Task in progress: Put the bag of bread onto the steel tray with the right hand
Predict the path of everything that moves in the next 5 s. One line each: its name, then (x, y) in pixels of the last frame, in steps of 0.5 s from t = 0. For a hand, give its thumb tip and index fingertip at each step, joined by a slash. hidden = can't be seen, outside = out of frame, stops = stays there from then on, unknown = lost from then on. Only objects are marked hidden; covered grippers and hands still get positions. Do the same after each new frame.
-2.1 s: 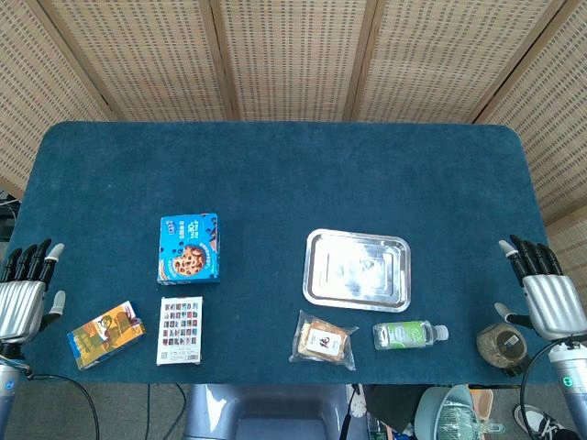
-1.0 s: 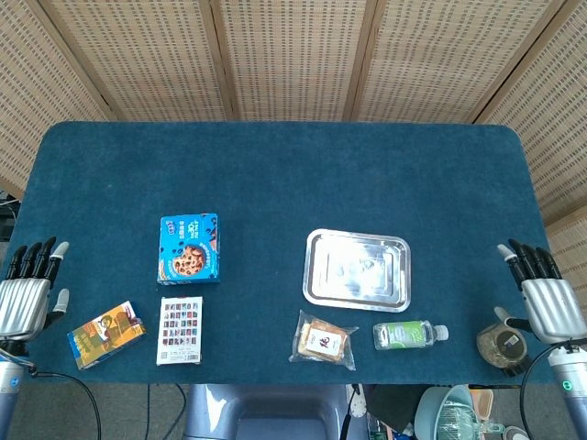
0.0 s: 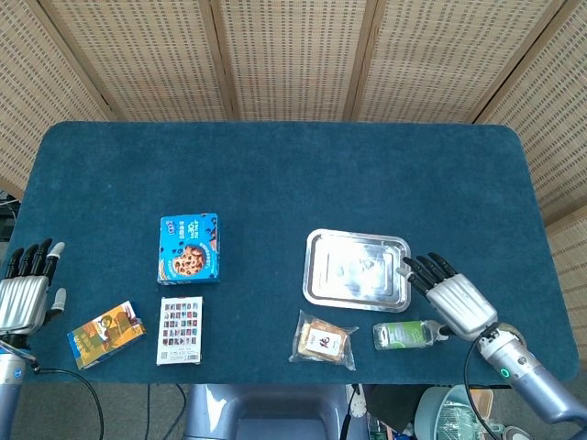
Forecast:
right robot hand: (427, 324)/(399, 269) (396, 337)/(361, 291) (383, 350)/(340, 309) (375, 352)/(329, 311) (369, 351)/(324, 312) (362, 351)/(318, 313) (349, 364)/(314, 330) (332, 359)/(301, 337) (325, 357)/(294, 340) (321, 358)/(295, 346) (321, 352)/(294, 337)

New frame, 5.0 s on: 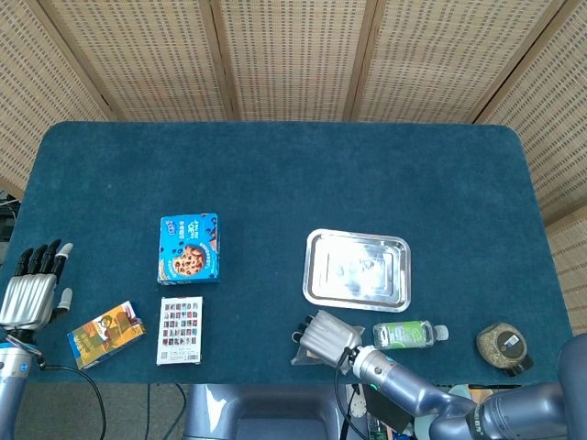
clear bag of bread: (327, 341) (328, 305) (337, 278) (340, 263) (346, 260) (353, 260) (367, 263) (376, 274) (378, 285) stops
right robot hand: (321, 352)/(294, 337) (324, 317)/(297, 298) (337, 289)/(309, 268) (341, 276)/(314, 254) (347, 272)/(321, 249) (355, 272)/(330, 249) (370, 275)/(343, 247) (384, 279)/(350, 239) (410, 264)/(377, 216) (469, 242)/(450, 179) (517, 251)/(518, 179)

